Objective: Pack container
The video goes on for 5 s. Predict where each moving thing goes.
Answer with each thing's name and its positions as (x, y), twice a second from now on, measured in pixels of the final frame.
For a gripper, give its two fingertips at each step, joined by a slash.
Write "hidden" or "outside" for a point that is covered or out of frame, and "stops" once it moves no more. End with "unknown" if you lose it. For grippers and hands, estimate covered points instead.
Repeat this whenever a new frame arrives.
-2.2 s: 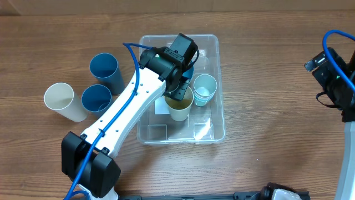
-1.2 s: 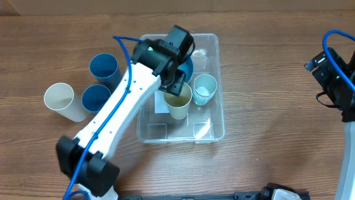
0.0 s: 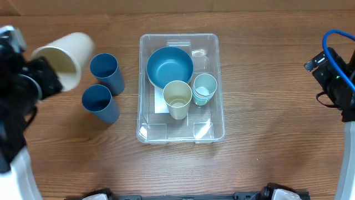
cream cup: (64, 59) (175, 78) (175, 84) (175, 91) (175, 95) stops
dark blue cup: (107, 73) hidden hidden hidden (119, 80) (139, 98) (159, 115) (195, 109) (199, 110) (196, 113) (195, 114)
dark blue cup: (100, 103) (100, 103) (100, 103) (100, 103) (100, 103) hidden hidden (100, 103) (100, 103) (100, 103) (115, 92)
robot's left gripper: (49, 69)/(49, 69) (160, 76)/(160, 76) (148, 76)/(165, 82) (87, 72)/(107, 66) (87, 67)/(87, 67) (100, 83)/(101, 83) (138, 112)/(138, 112) (180, 102)/(181, 102) (180, 103)/(190, 107) (57, 93)/(85, 81) (89, 112)/(89, 112)

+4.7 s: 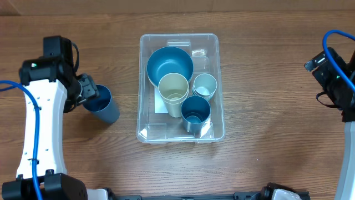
dark blue cup: (100, 103) (125, 84) (190, 108) (197, 112) stops
robot's left gripper: (72, 105)/(93, 94) (81, 88)/(82, 88) (170, 98)/(170, 98) (177, 91)/(186, 97) (115, 64)/(153, 71) (119, 47)/(158, 54) (77, 28)/(121, 33) (37, 56)/(87, 53) (88, 114)/(121, 114) (97, 130)/(125, 128) (97, 130)/(125, 128)

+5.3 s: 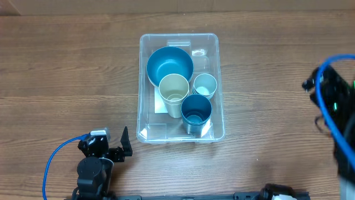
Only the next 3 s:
robot's right gripper: (319, 71)/(345, 98) (277, 117)/(306, 128) (256, 122)/(281, 127) stops

